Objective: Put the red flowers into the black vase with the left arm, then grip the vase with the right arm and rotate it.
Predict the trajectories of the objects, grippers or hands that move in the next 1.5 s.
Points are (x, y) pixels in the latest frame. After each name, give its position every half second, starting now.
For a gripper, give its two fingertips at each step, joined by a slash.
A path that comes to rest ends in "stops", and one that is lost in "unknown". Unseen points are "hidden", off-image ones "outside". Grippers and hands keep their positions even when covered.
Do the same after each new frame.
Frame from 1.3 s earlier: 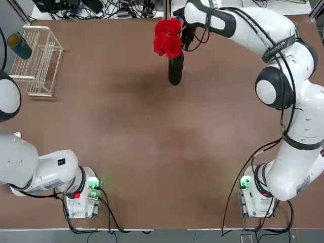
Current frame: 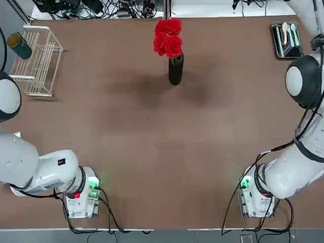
right gripper: (234, 9)/(249, 5) outside outside (280, 7)/(299, 7)

